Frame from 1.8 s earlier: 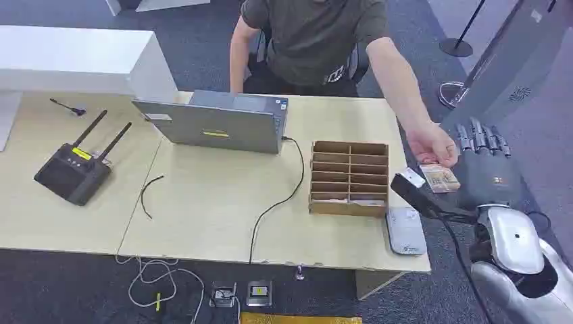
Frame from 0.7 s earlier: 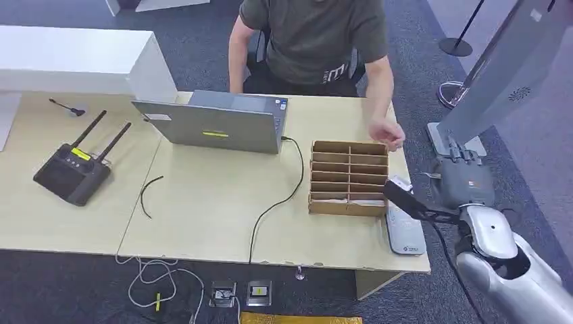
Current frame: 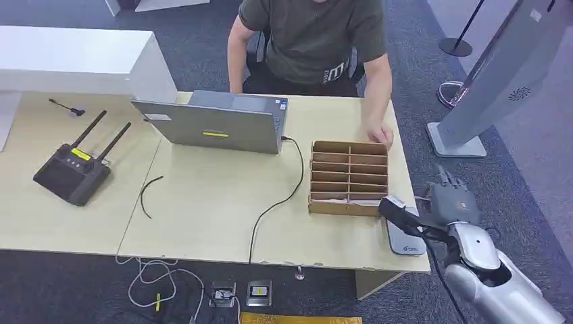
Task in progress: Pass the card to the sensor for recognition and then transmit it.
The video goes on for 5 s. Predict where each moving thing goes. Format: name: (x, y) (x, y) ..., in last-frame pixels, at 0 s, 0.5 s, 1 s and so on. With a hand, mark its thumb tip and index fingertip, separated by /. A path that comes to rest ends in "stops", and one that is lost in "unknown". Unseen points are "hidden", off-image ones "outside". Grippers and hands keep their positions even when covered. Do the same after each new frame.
orange patterned card: (427, 199) (423, 218) (416, 228) (413, 231) (420, 212) (428, 189) (435, 155) (420, 147) (376, 131) (329, 108) (321, 118)
human hand on the left: (386, 141)/(388, 148) (385, 141)/(387, 147) (385, 141)/(387, 147) (385, 141)/(387, 147) (389, 136)/(391, 143) (393, 129)/(396, 138) (425, 129)/(418, 138) (422, 136)/(408, 144) (380, 123)/(374, 130) (338, 105)/(340, 113) (329, 115)/(331, 125)
right robot hand: (424, 202)/(429, 187) (422, 222)/(426, 208) (416, 231)/(418, 216) (412, 234)/(413, 218) (418, 216)/(421, 199) (428, 193)/(431, 175) (438, 161)/(439, 143) (423, 153)/(420, 136) (412, 167)/(418, 131) (410, 185)/(429, 125) (411, 200)/(423, 141)

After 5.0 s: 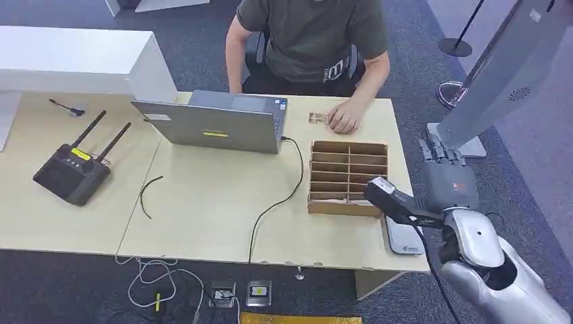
right robot hand: (411, 200)/(423, 141) (397, 211)/(406, 154) (383, 222)/(390, 166) (373, 229)/(379, 175) (370, 230)/(377, 178) (366, 228)/(373, 177) (359, 227)/(367, 176) (360, 228)/(367, 178) (358, 228)/(365, 178) (360, 227)/(367, 179) (362, 220)/(369, 186)

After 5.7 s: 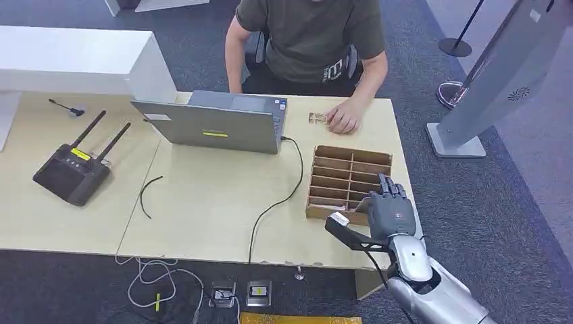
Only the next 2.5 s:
pale card: (366, 204) (366, 204) (380, 175) (390, 140) (385, 138) (382, 144)
human hand on the left: (327, 115)/(329, 125) (327, 115)/(329, 125) (328, 113)/(331, 123) (350, 110)/(355, 120) (372, 119)/(380, 137) (373, 129)/(376, 150)
right robot hand: (366, 210)/(372, 194) (366, 210)/(372, 194) (381, 180)/(385, 163) (395, 145)/(398, 125) (390, 143)/(393, 125) (388, 150)/(389, 133)

